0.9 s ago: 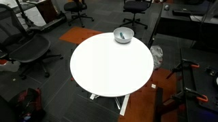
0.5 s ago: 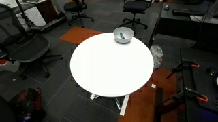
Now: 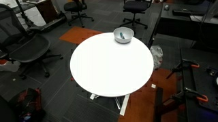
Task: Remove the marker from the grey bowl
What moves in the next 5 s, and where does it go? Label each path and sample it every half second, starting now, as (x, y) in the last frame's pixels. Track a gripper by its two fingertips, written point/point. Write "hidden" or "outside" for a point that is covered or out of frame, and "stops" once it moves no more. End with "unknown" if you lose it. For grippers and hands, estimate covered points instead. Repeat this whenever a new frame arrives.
gripper: outside outside outside (156, 4)/(145, 4) (144, 11)/(132, 11) (138, 16)/(126, 17) (134, 21)/(123, 22) (131, 25)/(122, 26) (129, 30)/(120, 31) (128, 34)/(119, 36) (127, 35)/(119, 37)

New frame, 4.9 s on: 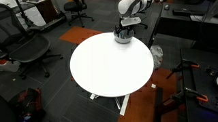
teal and black marker: (123, 37) (123, 37) (123, 36) (122, 32) (125, 24) (130, 29) (131, 37) (130, 44) (130, 51) (130, 54) (130, 53)
gripper: (128, 35)/(119, 37) (125, 36)/(121, 37) (123, 37)/(122, 37) (120, 29)/(119, 30) (124, 23)/(122, 23) (129, 28)/(127, 29) (131, 37)/(130, 38) (128, 43)/(127, 45) (130, 48)/(128, 50) (129, 43)/(123, 49) (134, 30)/(126, 37)

